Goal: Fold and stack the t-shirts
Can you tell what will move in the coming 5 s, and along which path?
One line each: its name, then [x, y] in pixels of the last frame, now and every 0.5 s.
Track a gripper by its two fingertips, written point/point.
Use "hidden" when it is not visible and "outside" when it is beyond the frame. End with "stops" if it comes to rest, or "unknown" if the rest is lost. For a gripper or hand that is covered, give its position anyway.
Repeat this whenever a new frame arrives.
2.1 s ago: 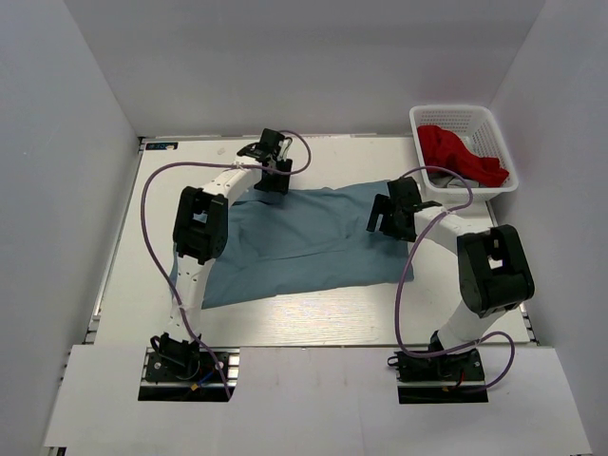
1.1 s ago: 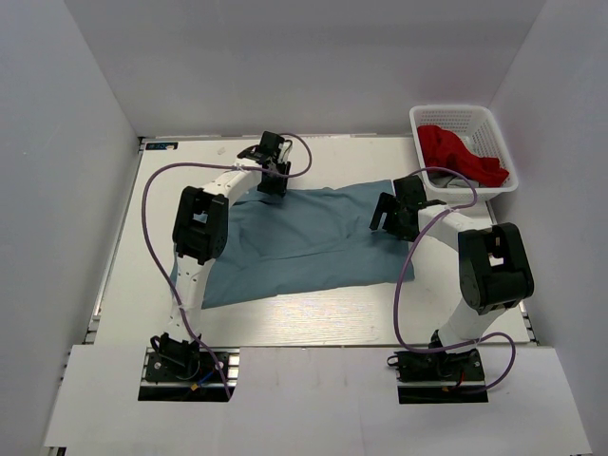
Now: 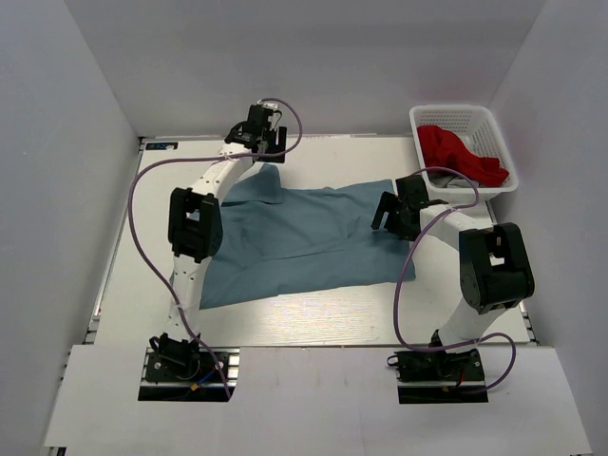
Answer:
blue t-shirt: [293, 241] [294, 241] [294, 241] [295, 240] [295, 241] [295, 242] [295, 243] [295, 247] [295, 251] [294, 256] [294, 257]
robot's left gripper: [255, 156]/[279, 158] [272, 173]/[277, 174] [271, 167]/[271, 167] [266, 160]/[266, 160] [266, 175]/[266, 175] [266, 181]/[266, 181] [266, 178]/[266, 178] [258, 199]/[258, 199] [247, 188]/[247, 188] [241, 231]/[242, 231] [216, 261]/[243, 251]
robot's right gripper: [375, 227]/[401, 236] [376, 226]/[401, 234] [376, 224]/[402, 233] [378, 186]/[404, 195] [372, 171]/[397, 178] [376, 175]/[394, 180] [388, 180]/[388, 180] [397, 186]/[397, 186] [402, 193]/[402, 193] [400, 205]/[400, 205] [399, 210]/[418, 217]

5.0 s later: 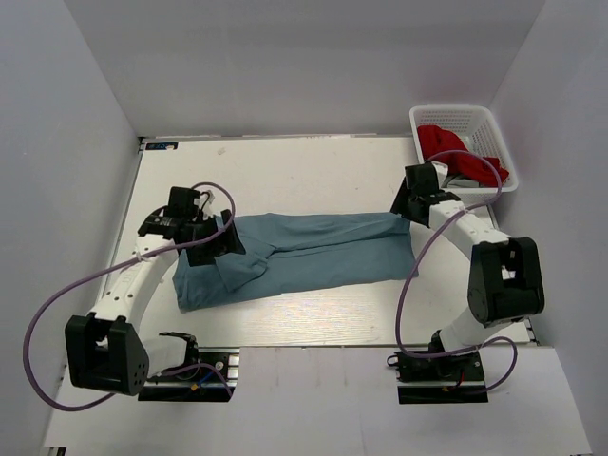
blue t-shirt: [294, 257] [294, 257] [294, 257] [294, 257] [294, 258] [292, 260] [292, 260] [296, 248] [314, 221] [311, 228] [311, 228]
robot's left gripper: [216, 261]/[243, 251] [214, 264]/[225, 257] [220, 253]/[220, 253] [222, 246]/[222, 246] [217, 260]/[217, 260] [192, 272]/[216, 251] [219, 254]/[241, 234] [226, 239]/[247, 220] [289, 151]/[301, 138] [303, 149]/[315, 137] [288, 99]/[307, 88]
robot's right gripper: [399, 210]/[419, 217] [385, 204]/[412, 213] [395, 221]/[411, 228] [398, 215]/[398, 215] [402, 221]/[404, 222] [394, 206]/[419, 218] [354, 212]/[377, 218] [358, 245]/[381, 252] [309, 303]/[326, 290] [293, 326]/[304, 307] [292, 293]/[311, 278]

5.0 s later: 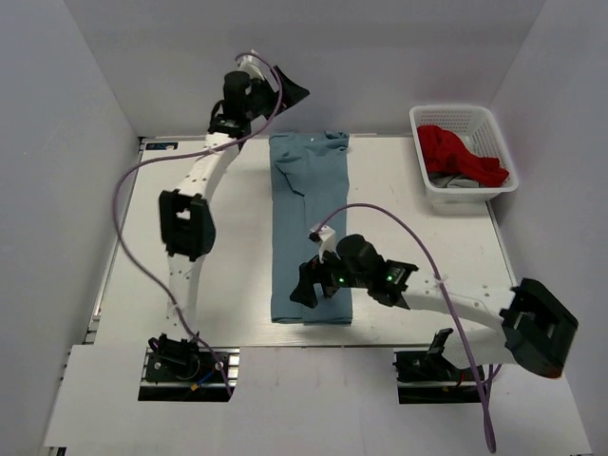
blue t-shirt: [311, 228] [311, 228] [311, 228] [311, 228] [310, 230] [308, 237] [306, 228] [305, 209] [305, 204] stops
robot's left gripper: [290, 103]/[308, 93] [271, 264]/[293, 257] [270, 315]/[290, 311] [275, 322]/[287, 320] [280, 319]/[280, 319] [275, 340]/[275, 340] [287, 305]/[287, 305] [284, 234]/[284, 234] [282, 212]/[282, 212] [287, 211]/[287, 211] [263, 191]/[288, 182]
robot's right gripper: [290, 296]/[308, 280] [333, 303]/[357, 298] [332, 315]/[355, 313] [330, 315]/[351, 313] [344, 320]/[344, 320] [342, 339]/[342, 339] [335, 290]/[335, 290] [338, 239]/[338, 239] [340, 213]/[340, 213] [337, 210]/[337, 210] [320, 190]/[343, 194]

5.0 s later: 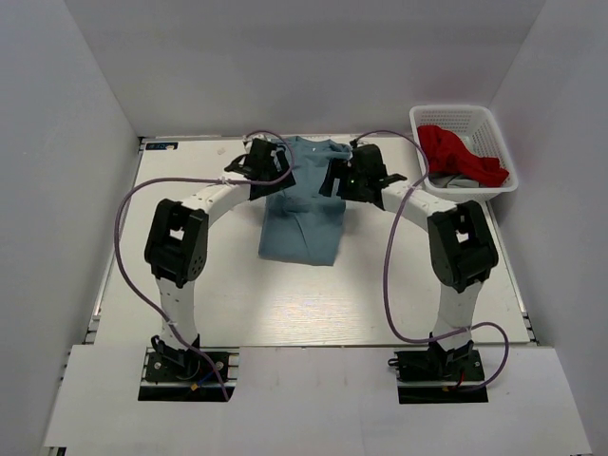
blue t-shirt: [305, 201] [305, 201] [305, 202] [305, 210] [301, 237] [301, 244] [300, 241] [294, 232] [296, 220] [296, 219] [297, 211]
robot's left gripper: [264, 193]/[290, 183] [248, 244]/[275, 235] [259, 252]/[273, 248] [271, 263]/[271, 263] [283, 279]/[283, 279] [279, 270]/[279, 270] [264, 237]/[264, 237] [258, 202]/[258, 202] [254, 186]/[277, 173] [274, 189]/[298, 182] [287, 187]/[308, 180]
robot's right gripper: [320, 191]/[343, 195] [327, 241]/[350, 244] [321, 262]/[337, 263] [334, 270]/[334, 270] [344, 271]/[344, 271] [347, 256]/[347, 256] [335, 231]/[335, 231] [336, 207]/[336, 207] [339, 194]/[349, 197] [327, 190]/[346, 192] [319, 205]/[336, 210]

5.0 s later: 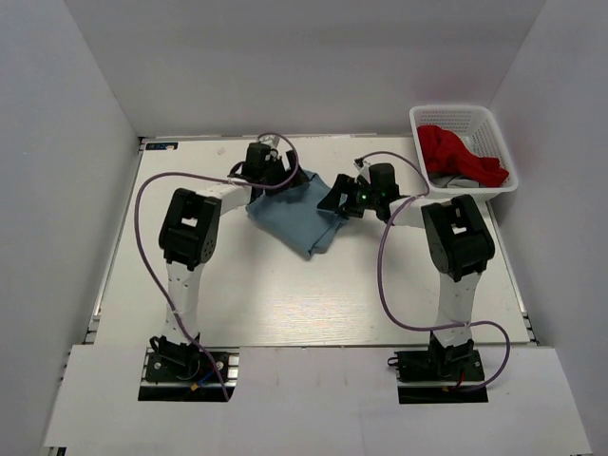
blue t-shirt: [297, 211] [299, 214] [299, 215] [295, 213] [295, 206] [295, 204] [295, 204] [265, 197] [212, 179] [179, 170] [176, 170]
robot's left gripper: [287, 187]/[308, 180] [271, 201]/[294, 191] [261, 187]/[287, 179] [274, 188]/[297, 182] [262, 181]/[284, 173] [244, 183]/[269, 175] [255, 202]/[270, 200] [243, 194]/[243, 194] [179, 167]/[179, 167] [149, 164]/[149, 164] [122, 157]/[149, 157]
robot's right gripper: [319, 205]/[336, 210] [324, 197]/[344, 198] [323, 194]/[342, 189] [309, 238]/[322, 239] [315, 234]/[331, 232] [324, 227]/[342, 220] [334, 230]/[355, 224] [351, 234]/[376, 230] [356, 220]/[382, 218] [358, 206]/[385, 208] [354, 200]/[380, 202]

